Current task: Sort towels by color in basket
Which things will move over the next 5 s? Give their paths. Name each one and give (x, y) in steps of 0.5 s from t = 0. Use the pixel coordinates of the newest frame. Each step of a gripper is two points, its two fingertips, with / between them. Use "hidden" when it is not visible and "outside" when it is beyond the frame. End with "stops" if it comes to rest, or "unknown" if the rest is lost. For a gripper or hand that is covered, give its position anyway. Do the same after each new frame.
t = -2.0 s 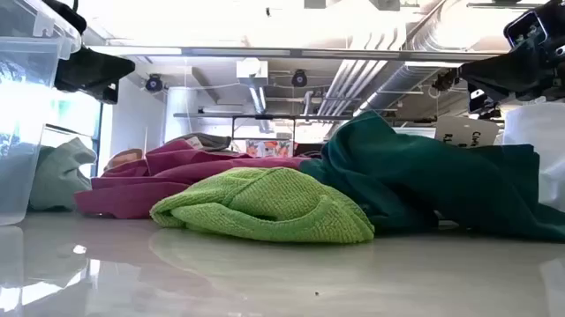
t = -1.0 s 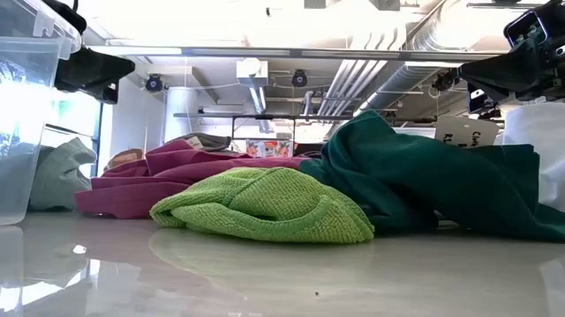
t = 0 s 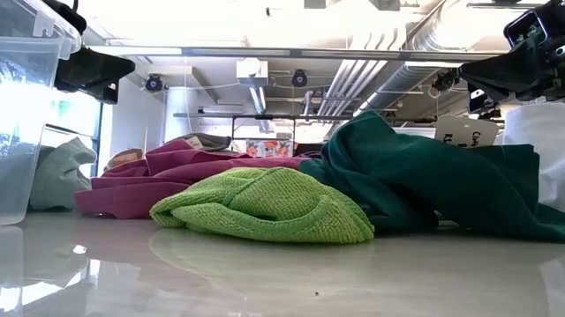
white towel: (540, 155) (540, 155) (540, 155) (540, 155) (540, 155) (545, 155) (548, 174) (522, 119) (471, 92) (415, 72) (410, 122)
robot's left gripper: (134, 66)/(134, 66) (134, 66)/(134, 66) (134, 66)/(134, 66) (134, 66)/(134, 66) (134, 66)/(134, 66) (136, 68)/(136, 68) (136, 66)/(136, 66) (136, 65)/(136, 65) (137, 57)/(137, 57) (137, 49)/(137, 49) (137, 48)/(137, 48)
robot's right gripper: (461, 73)/(460, 74) (449, 78)/(448, 79) (442, 80)/(442, 81) (446, 65)/(445, 66) (453, 49)/(448, 59) outside/(549, 148) outside outside outside/(419, 0) (412, 49)/(412, 49) (410, 126)/(411, 125)

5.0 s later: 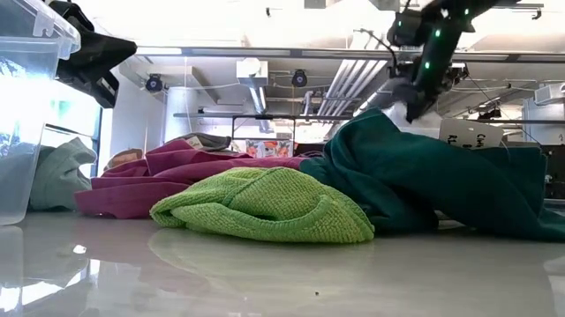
dark gray towel: (203, 153) (203, 153) (203, 153) (203, 153) (203, 153) (203, 153) (203, 153) (203, 154) (205, 158) (207, 157) (220, 92)
robot's left gripper: (137, 48)/(137, 48) (137, 48)/(137, 48) (137, 48)/(137, 48) (136, 42)/(136, 42) outside (221, 7)/(221, 7) (251, 65)/(249, 59) (235, 123)/(245, 119) (221, 167)/(233, 169) (221, 200)/(223, 201) (240, 98)/(240, 98)
robot's right gripper: (410, 126)/(411, 125) (415, 126)/(425, 127) (379, 89)/(387, 93) (391, 78)/(385, 88) (415, 101)/(409, 109) (415, 106)/(409, 113) (412, 110)/(408, 115) (410, 109)/(407, 114) stops

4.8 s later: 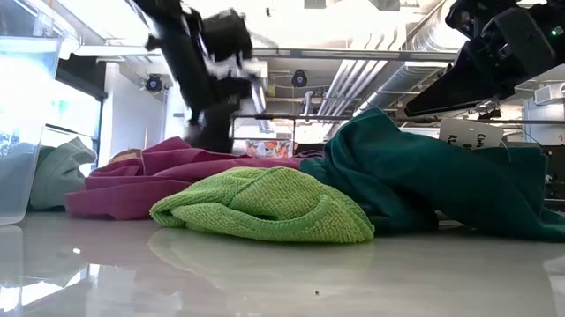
dark gray towel: (210, 144) (235, 14) hidden hidden hidden (21, 75) (19, 115) (18, 145) stops
pale blue towel: (51, 177) (51, 177) (51, 177) (51, 177) (51, 177) (51, 177) (51, 177) (51, 177) (49, 180) (45, 188) (41, 195)
robot's left gripper: (229, 160)/(230, 160) outside outside outside outside outside outside (137, 20)/(144, 16) (112, 98)/(121, 99) (76, 155)/(89, 153) (34, 194)/(40, 194)

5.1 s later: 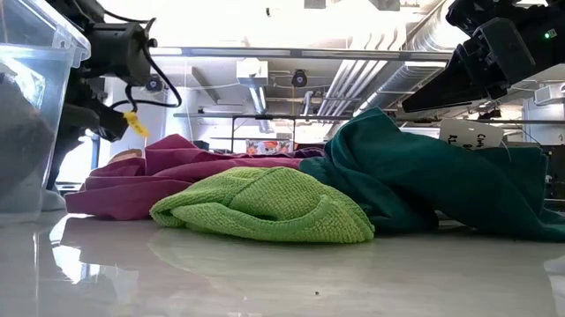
pale blue towel: (41, 195) (95, 166) (237, 106) (247, 99) (249, 101) (235, 120) (227, 135) (209, 145) (233, 119) (291, 69) (402, 77)
robot's left gripper: (33, 195)/(36, 196) (150, 125)/(150, 125) outside outside outside (257, 54)/(257, 54) (243, 107)/(244, 106) (251, 61)/(258, 55) (213, 48)/(220, 44) (249, 42)/(257, 38) (291, 18)/(298, 9)
robot's right gripper: (403, 105)/(404, 108) (403, 107)/(403, 110) (376, 91)/(377, 96) (304, 73)/(310, 80) (223, 75)/(232, 79) (270, 53)/(270, 53) (285, 111)/(288, 112) (244, 161)/(252, 158) (248, 126)/(250, 126) outside (394, 35)/(394, 35)

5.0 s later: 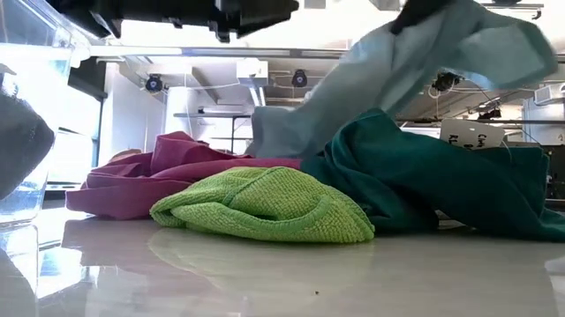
pale blue towel: (402, 77) (356, 104) (334, 97) (322, 92) (319, 93) (316, 98) (309, 102) (334, 86) (387, 58) (422, 56) (406, 113)
robot's left gripper: (291, 18)/(298, 9) (310, 57)/(312, 53) (316, 51)/(324, 41) (326, 37)/(330, 33) (317, 48)/(317, 47) (316, 58)/(316, 58) (321, 46)/(321, 46) (319, 47)/(316, 34) (297, 96)/(296, 83) stops
robot's right gripper: (394, 35)/(394, 35) (328, 39)/(327, 39) outside outside (350, 1)/(350, 4) (342, 23)/(339, 11) (311, 71)/(313, 50) (320, 59)/(321, 58) outside (423, 14)/(424, 14) (393, 115)/(393, 115)

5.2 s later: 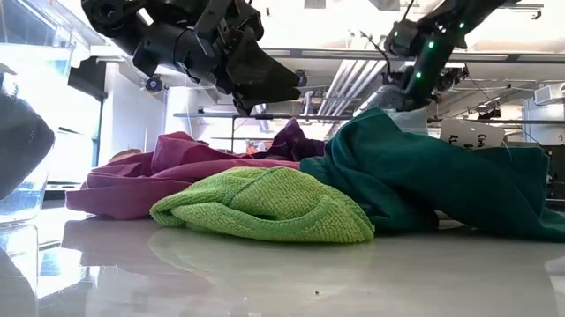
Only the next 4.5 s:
gray towel: hidden hidden hidden hidden hidden hidden (327, 120) (310, 103) stops
dark teal towel: (431, 183) (431, 183) (431, 183) (431, 183) (431, 183) (429, 181) (428, 178) (428, 170) stops
robot's left gripper: (299, 94)/(298, 83) (302, 88)/(302, 77) (302, 91)/(304, 81) (307, 76)/(308, 66) (309, 67)/(310, 56) (313, 42)/(314, 32) outside outside (312, 55)/(317, 75) (319, 61)/(322, 70)
robot's right gripper: (398, 133)/(399, 132) (423, 125)/(433, 122) (393, 87)/(398, 89) (390, 100)/(386, 103) (377, 155)/(377, 154) (381, 209)/(381, 208) (361, 97)/(361, 97) (332, 40)/(332, 41) (325, 41)/(324, 42) (325, 30)/(325, 32)

